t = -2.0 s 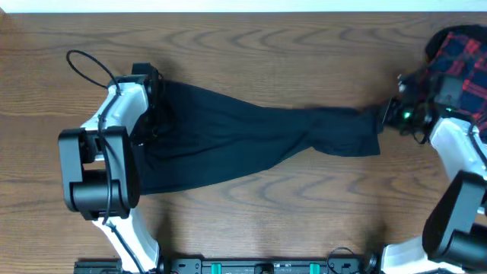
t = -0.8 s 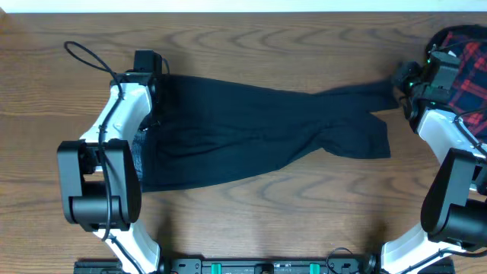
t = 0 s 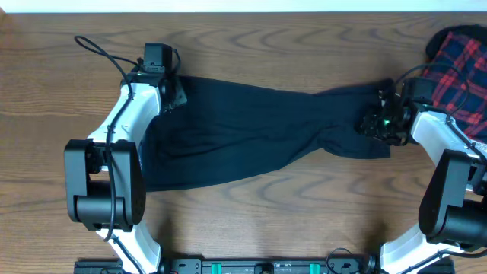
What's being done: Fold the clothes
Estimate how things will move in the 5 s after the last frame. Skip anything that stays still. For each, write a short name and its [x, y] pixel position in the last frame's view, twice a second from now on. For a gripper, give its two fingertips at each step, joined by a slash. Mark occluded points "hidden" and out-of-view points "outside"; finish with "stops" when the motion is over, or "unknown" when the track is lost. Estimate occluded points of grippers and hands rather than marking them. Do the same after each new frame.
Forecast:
dark navy pants with red-edged waistband: [240, 129] [241, 129] [241, 129] [241, 129] [245, 130] [250, 132] [259, 133] [266, 135] stops
robot's left gripper: [161, 102]/[176, 97] [161, 111]/[176, 106] [160, 116]/[176, 110] [158, 120]/[177, 114] [155, 123]/[180, 114] [155, 123]/[180, 114] [155, 123]/[181, 114] [166, 116]/[177, 113] [184, 93]/[185, 93] [188, 95]/[189, 95] [191, 82]/[191, 82]
robot's right gripper: [357, 129]/[369, 134] [381, 145]/[394, 150] [390, 136]/[402, 141] [368, 129]/[372, 130] [357, 138]/[359, 139] [379, 149]/[379, 149] [390, 152]/[391, 153] [392, 152]/[397, 155] [388, 130]/[394, 133] [384, 127]/[390, 129] [385, 125]/[391, 127]

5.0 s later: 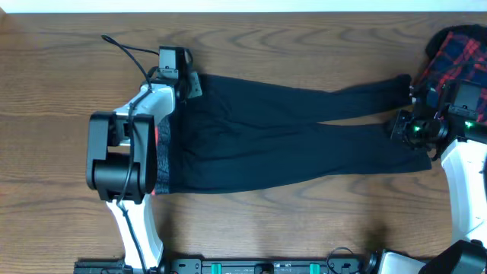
robot's left gripper: [191, 82]/[191, 82] [181, 73]/[182, 72] [177, 75]/[184, 74] [172, 80]/[181, 78] stops
robot's right gripper: [385, 125]/[391, 127] [387, 105]/[398, 108] [391, 88]/[414, 92] [398, 102]/[419, 107] [400, 102]/[418, 106] [405, 103]/[405, 103] [419, 97]/[419, 97] [411, 91]/[411, 91] [411, 102]/[434, 115] [406, 96]/[426, 103] [421, 97]/[442, 105]

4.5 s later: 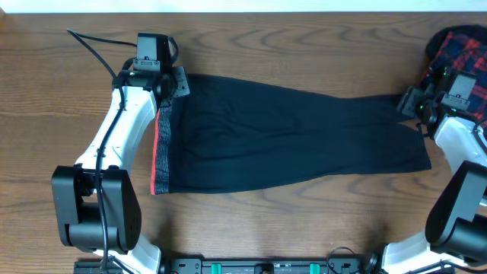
robot's left gripper: [172, 83]/[181, 81] [172, 83]/[181, 81] [169, 84]/[184, 81] [171, 85]/[182, 83] [209, 87]/[209, 87] [274, 90]/[274, 90] [280, 111]/[281, 112] [284, 107]/[284, 107] [256, 76]/[256, 76] [257, 92]/[257, 92] [235, 104]/[235, 104]
robot's right gripper: [406, 96]/[426, 103] [421, 97]/[442, 105] [404, 107]/[425, 115] [399, 103]/[418, 109] [366, 109]/[377, 111] [375, 105]/[402, 107] [377, 125]/[411, 127] [375, 127]/[407, 129] [375, 128]/[406, 131] [375, 112]/[413, 116] [389, 99]/[417, 106]

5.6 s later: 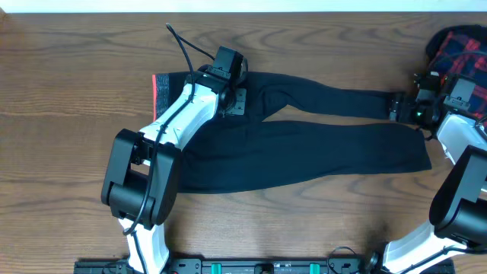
robot's left gripper: [234, 103]/[235, 104] [234, 103]/[235, 104] [234, 103]/[235, 103] [234, 103]/[235, 103] [233, 107]/[234, 107] [226, 106]/[238, 107] [175, 88]/[204, 86] [136, 61]/[164, 50] [153, 83]/[173, 70] [150, 83]/[171, 73] [156, 84]/[175, 74]
robot's right gripper: [388, 103]/[414, 108] [394, 111]/[394, 111] [412, 98]/[412, 98] [416, 101]/[416, 101] [401, 99]/[430, 117] [395, 97]/[428, 111] [388, 100]/[420, 110] [386, 107]/[417, 119] [390, 108]/[421, 121] stops

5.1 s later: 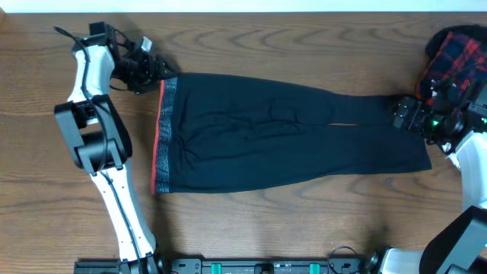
robot's left gripper: [162, 83]/[177, 75] [175, 83]/[179, 81] [173, 83]/[178, 81] [166, 77]/[182, 70] [166, 76]/[177, 69] [167, 80]/[180, 72] [171, 83]/[178, 78] [169, 84]/[172, 81] [171, 86]/[177, 80] [174, 85]/[178, 80] [177, 86]/[177, 85]

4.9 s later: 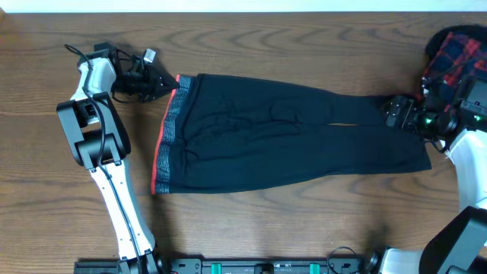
dark navy pants with red-edged waistband: [269, 135] [268, 133] [266, 132] [266, 132] [266, 132] [265, 129] [263, 124] [262, 113] [261, 110] [260, 107] [261, 114]
robot's left gripper: [177, 86]/[177, 85] [173, 83]/[174, 82] [164, 74]/[164, 74] [164, 75]/[164, 74] [164, 75]/[164, 75] [164, 75]/[164, 75] [159, 63]/[159, 63] [159, 40]/[159, 39] [152, 40]/[153, 40] [152, 46]/[153, 46] [150, 60]/[151, 60]
robot's right gripper: [381, 108]/[412, 120] [393, 101]/[424, 113] [393, 95]/[422, 110] [403, 96]/[429, 113] [400, 103]/[422, 118] [412, 109]/[412, 109] [416, 89]/[416, 89] [426, 48]/[426, 48] [431, 42]/[431, 42] [414, 67]/[414, 67] [412, 75]/[412, 75]

